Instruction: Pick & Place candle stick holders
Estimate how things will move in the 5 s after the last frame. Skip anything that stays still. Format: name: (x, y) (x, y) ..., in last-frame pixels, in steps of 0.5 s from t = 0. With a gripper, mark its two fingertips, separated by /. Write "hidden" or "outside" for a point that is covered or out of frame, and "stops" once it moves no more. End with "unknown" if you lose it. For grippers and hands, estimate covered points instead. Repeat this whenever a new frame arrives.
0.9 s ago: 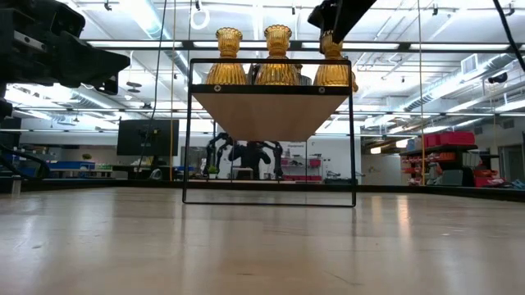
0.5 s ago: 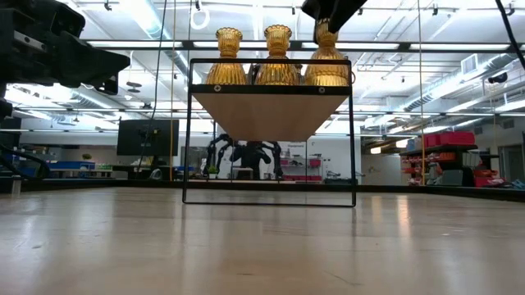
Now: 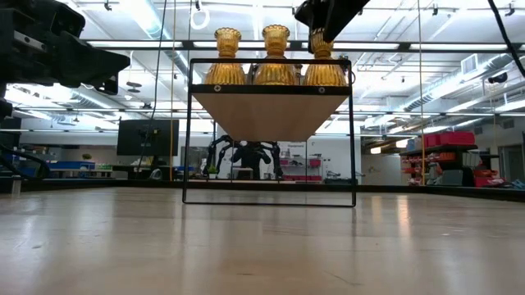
robot's right gripper: (325, 43)/(313, 52) (324, 44)/(312, 52) (324, 39)/(311, 49) (323, 38)/(311, 49) (324, 35)/(309, 49) (324, 29)/(308, 44) (334, 10)/(320, 25) (357, 39)/(346, 49) (354, 55)/(350, 59) (357, 78)/(357, 78) (368, 86)/(368, 86)

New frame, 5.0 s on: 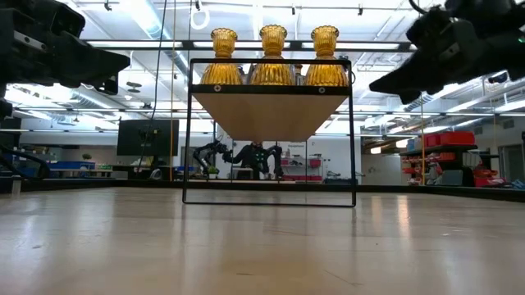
robot's right gripper: (368, 86)/(368, 86) (393, 96)/(393, 96) (407, 93)/(406, 93) (413, 88)/(413, 88) (416, 72)/(416, 72) stops

